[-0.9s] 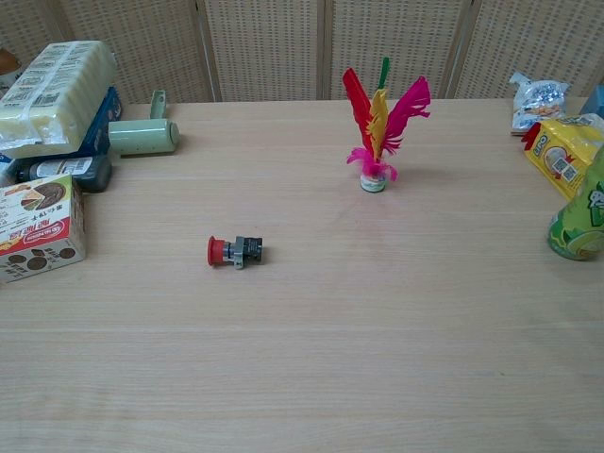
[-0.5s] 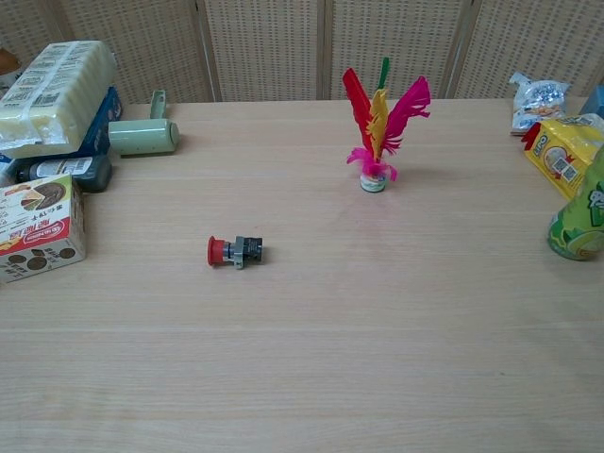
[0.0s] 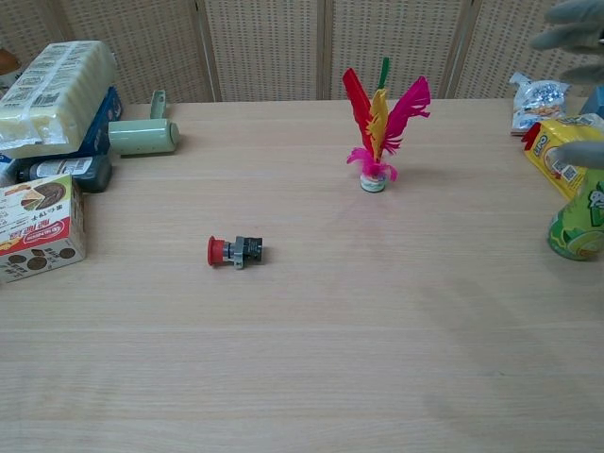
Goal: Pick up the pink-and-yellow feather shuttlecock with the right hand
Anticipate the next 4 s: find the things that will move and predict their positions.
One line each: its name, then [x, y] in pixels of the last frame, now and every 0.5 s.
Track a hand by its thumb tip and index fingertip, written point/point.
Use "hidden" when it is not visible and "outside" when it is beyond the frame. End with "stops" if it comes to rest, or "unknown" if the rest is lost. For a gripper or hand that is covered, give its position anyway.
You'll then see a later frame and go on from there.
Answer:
pink-and-yellow feather shuttlecock: [379, 129] [379, 129] [379, 129] [379, 129] [379, 129] [382, 130] [398, 132] [401, 82] [399, 13]
right robot hand: [558, 154]/[546, 15] [438, 178]/[435, 97] [421, 188]/[429, 133] [393, 166]/[411, 122] [368, 146]/[393, 108] [358, 130]/[384, 102] [356, 116]/[387, 98] [356, 83]/[389, 62] outside

